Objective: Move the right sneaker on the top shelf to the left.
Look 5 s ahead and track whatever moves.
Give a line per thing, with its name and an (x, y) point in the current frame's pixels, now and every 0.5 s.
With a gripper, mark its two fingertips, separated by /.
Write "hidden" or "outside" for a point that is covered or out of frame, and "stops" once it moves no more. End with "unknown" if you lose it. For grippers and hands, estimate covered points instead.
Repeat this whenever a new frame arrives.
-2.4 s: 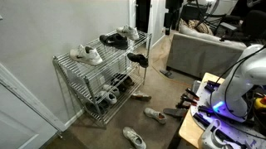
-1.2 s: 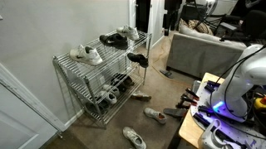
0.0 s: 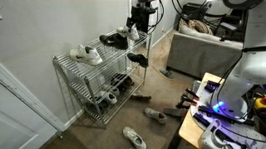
white sneaker: (128, 33) (128, 33) (128, 33) (128, 33) (128, 33) (128, 33) (128, 33) (128, 33) (129, 32) (131, 33) (134, 33)
gripper: (137, 30)/(130, 32) (133, 27)/(125, 29) (132, 25)/(125, 27) (133, 25)/(126, 27) (136, 29)/(128, 31) (134, 28)/(127, 31) (134, 26)/(127, 29) (134, 29)/(128, 33) (136, 31)/(130, 34) (135, 32)/(133, 33) (136, 31)/(135, 32)

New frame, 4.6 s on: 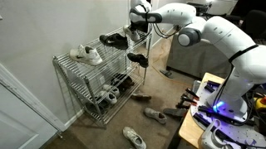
white sneaker: (132, 33) (135, 33) (136, 28) (134, 27) (127, 24) (114, 21) (107, 22) (105, 27) (103, 31) (104, 36) (105, 41)
gripper: (135, 32)/(133, 33) (137, 30)/(136, 30) (136, 22)/(135, 23) (134, 21)/(134, 22) (129, 17)/(128, 17) (115, 13)/(115, 14) (108, 14)/(108, 15) (104, 23)/(104, 24) (104, 26)/(104, 27) (103, 27)/(103, 28) (108, 34)/(108, 34)

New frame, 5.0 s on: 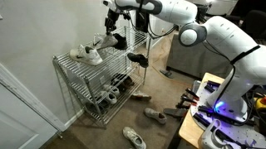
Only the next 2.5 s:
white sneaker: (105, 41) (106, 44) (105, 48) (105, 50) stops
gripper: (108, 34)/(108, 34) (108, 39)/(109, 39) (106, 45)/(106, 46) (106, 46)/(107, 47) (107, 45)/(110, 49) (105, 37)/(108, 43)

